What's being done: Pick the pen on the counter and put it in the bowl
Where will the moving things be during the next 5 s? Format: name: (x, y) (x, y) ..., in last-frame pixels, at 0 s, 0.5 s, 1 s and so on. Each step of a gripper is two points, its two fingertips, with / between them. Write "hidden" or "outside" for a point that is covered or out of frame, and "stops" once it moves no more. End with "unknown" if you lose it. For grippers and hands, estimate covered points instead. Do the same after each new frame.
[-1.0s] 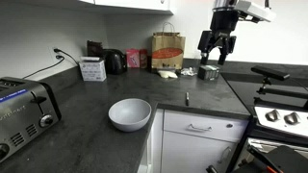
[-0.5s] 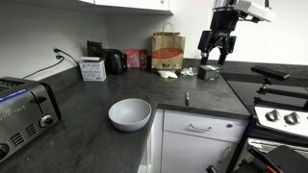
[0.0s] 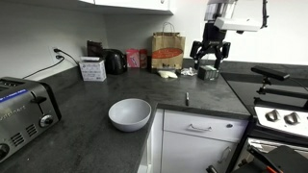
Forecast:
black and gray marker pen: (187, 99) (187, 99) (187, 99) (187, 99) (187, 99) (187, 98) (186, 96) (174, 89) (154, 89) (136, 96) (129, 104)
gripper: (215, 68)/(197, 69) (203, 84)/(186, 83) (193, 89)/(179, 87) (188, 93)/(177, 91) (189, 92)/(179, 91) (188, 95)/(183, 94) (188, 94)/(186, 94) (176, 83)/(174, 83) (152, 83)/(150, 83) (137, 91)/(135, 91) (133, 97)/(131, 97)

